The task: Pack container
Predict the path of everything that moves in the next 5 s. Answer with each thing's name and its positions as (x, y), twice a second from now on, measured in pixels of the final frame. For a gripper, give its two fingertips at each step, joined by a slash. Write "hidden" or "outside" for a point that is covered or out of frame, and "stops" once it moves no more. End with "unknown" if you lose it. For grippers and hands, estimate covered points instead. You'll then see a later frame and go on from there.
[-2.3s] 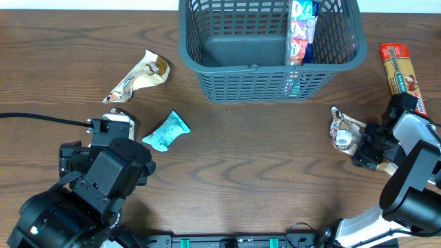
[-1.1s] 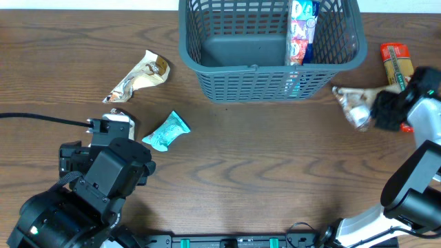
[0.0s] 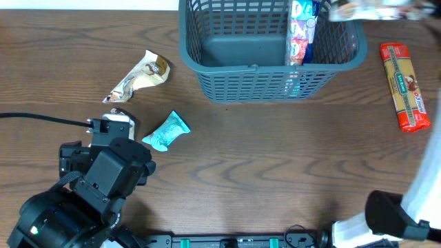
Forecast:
beige and brown snack pouch: (379, 9) (341, 20) (303, 30) (280, 40) (267, 48) (255, 57) (249, 61) stops
robot's right gripper: outside outside (289, 15)/(290, 15) (282, 23)/(292, 24) (278, 21)/(297, 22) outside (427, 24)/outside (432, 57)/outside (401, 87)/(436, 87) (402, 81)/(436, 82) (392, 92)/(424, 94)

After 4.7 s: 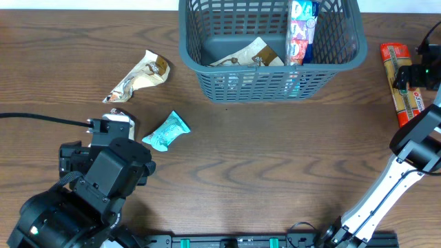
red-ended spaghetti packet: (404, 87) (403, 87) (404, 87) (405, 87) (406, 87) (407, 84) (410, 79) (397, 68) (360, 44) (323, 20) (305, 15)
robot's right gripper: (399, 85)/(433, 86) (391, 94)/(422, 96) (391, 94)/(422, 97) (400, 100)/(431, 105) (397, 100)/(427, 106) (400, 95)/(417, 98) (408, 92)/(409, 92) (430, 61)/(431, 62) outside outside (294, 3)/(295, 3)

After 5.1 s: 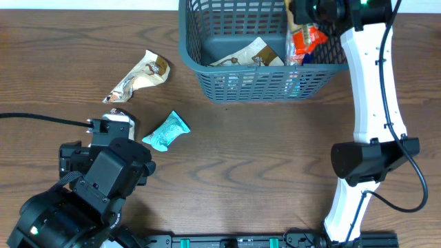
red-ended spaghetti packet: (303, 17) (325, 25) (318, 33) stops
robot's left gripper: (84, 144)/(134, 150) (84, 144)/(134, 150) (84, 144)/(134, 150) (84, 144)/(134, 150) (84, 144)/(134, 150) (84, 144)/(134, 150) (86, 141)/(136, 147) (109, 136)/(157, 144) (96, 96)/(137, 80) (105, 78)/(130, 50) (127, 88)/(139, 54)
robot's right gripper: (300, 7)/(301, 7) (321, 22)/(323, 23) (311, 23)/(337, 25) outside outside outside (417, 39)/outside (398, 41)/(439, 61) (393, 40)/(432, 60) stops

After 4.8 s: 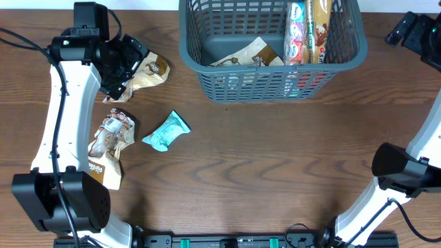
robot's left gripper: (125, 85)/(146, 56) (127, 91)/(126, 55) (142, 92)/(134, 64) (133, 94)/(124, 68) (140, 69)/(133, 37) (143, 58)/(133, 24) (131, 80)/(124, 50) (138, 87)/(133, 59) (140, 99)/(136, 74) (139, 101)/(136, 77) (150, 98)/(148, 73)

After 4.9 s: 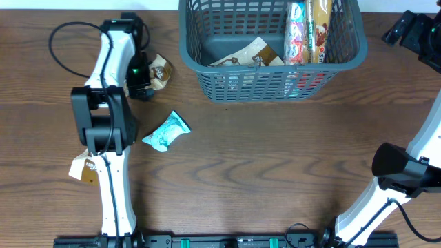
beige and brown snack pouch: (143, 79) (147, 80) (146, 86) (137, 66) (153, 17) (224, 23) (240, 39) (248, 54) stops
robot's left gripper: (146, 100)/(144, 75) (150, 92)/(150, 77) (148, 93)/(148, 92) (126, 68)/(126, 67) outside outside (242, 31)/(242, 31) (237, 31)/(248, 30) outside (42, 87)/(85, 54) (50, 144)/(46, 98)

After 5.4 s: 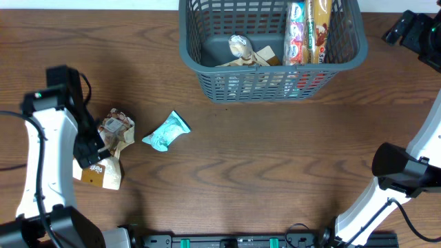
beige and brown snack pouch with clear window: (105, 151) (105, 151) (105, 151) (106, 152) (105, 147) (110, 103) (145, 14) (179, 19) (213, 25) (232, 33) (231, 43)
robot's left gripper: (98, 161)/(84, 130) (104, 153)/(87, 126) (123, 148)/(104, 126) (124, 157)/(106, 137) (115, 145)/(114, 143) (108, 94)/(109, 92) outside outside (236, 31)/(239, 31) (223, 36)/(250, 35) (220, 25)/(252, 25)

